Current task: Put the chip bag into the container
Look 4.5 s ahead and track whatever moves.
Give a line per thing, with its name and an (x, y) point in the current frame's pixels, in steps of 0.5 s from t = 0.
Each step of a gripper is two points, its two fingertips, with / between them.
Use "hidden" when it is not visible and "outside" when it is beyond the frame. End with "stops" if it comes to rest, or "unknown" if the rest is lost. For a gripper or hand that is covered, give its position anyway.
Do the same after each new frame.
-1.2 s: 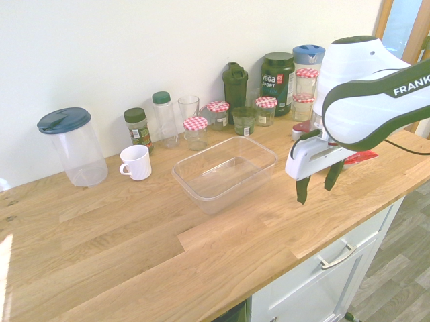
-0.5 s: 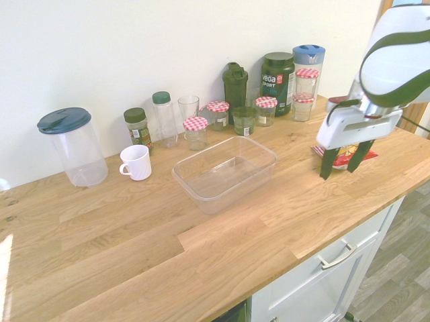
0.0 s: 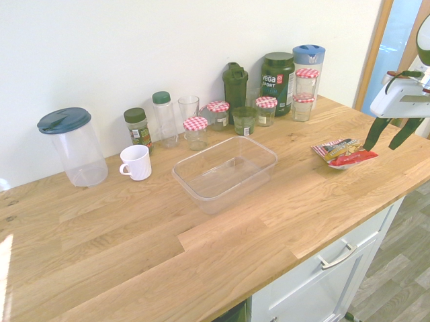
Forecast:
red and yellow chip bag: (344, 154) (344, 154) (343, 154) (342, 155) (341, 156) (330, 136) (280, 117) (247, 135) (240, 163) (237, 169)
robot gripper: (367, 150)/(392, 149) (358, 149)/(380, 150) (349, 150)/(366, 149) (347, 153)/(358, 151) (347, 156)/(351, 155) (335, 132)/(339, 130) (284, 109)/(288, 108) (249, 128)/(252, 126) (240, 159)/(243, 157) (240, 167)/(245, 163)

